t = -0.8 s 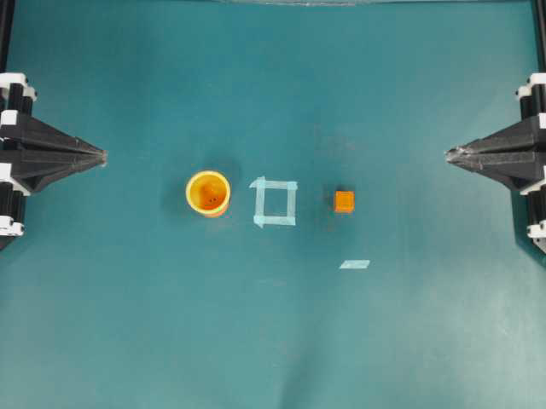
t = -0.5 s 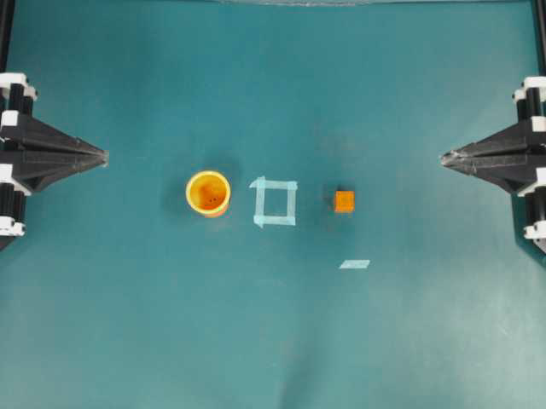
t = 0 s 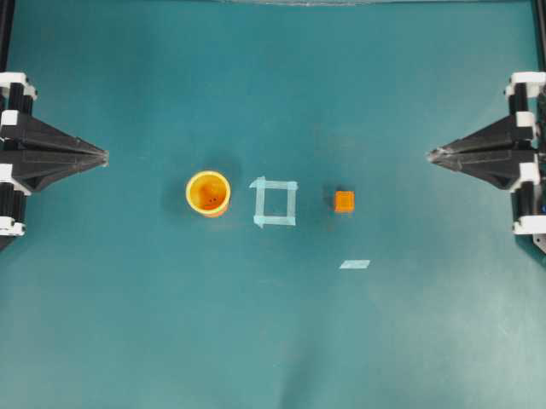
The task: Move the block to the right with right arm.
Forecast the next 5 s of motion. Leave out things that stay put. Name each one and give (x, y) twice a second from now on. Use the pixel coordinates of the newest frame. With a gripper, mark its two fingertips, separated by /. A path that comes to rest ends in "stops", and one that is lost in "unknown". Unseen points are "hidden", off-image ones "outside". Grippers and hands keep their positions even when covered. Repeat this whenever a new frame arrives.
orange block: (344, 202) (344, 202) (344, 202) (344, 202) (344, 199) (344, 195) (357, 187) (377, 177) (423, 176) (474, 176) (513, 179)
right gripper: (428, 153)/(428, 159) (392, 133)/(391, 158) (353, 146)/(349, 177) (335, 174)/(333, 203) (335, 182)/(334, 210) (338, 181)/(337, 206) (352, 174)/(351, 199) (373, 162)/(372, 190) (421, 160)/(418, 189) (474, 159)/(471, 189) (512, 162)/(511, 192)

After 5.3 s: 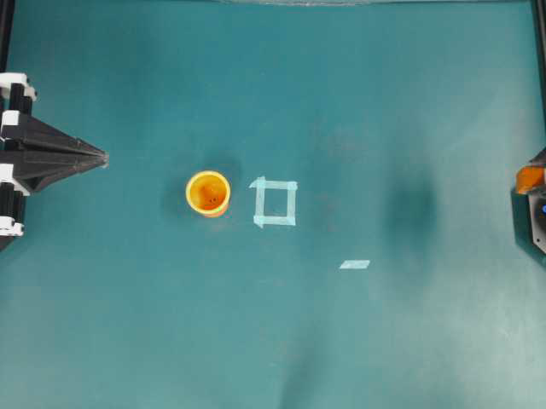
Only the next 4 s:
orange block: (530, 180) (542, 179) stops
right gripper: (530, 162)/(528, 193) (543, 161)/(542, 193) outside outside outside outside outside outside outside

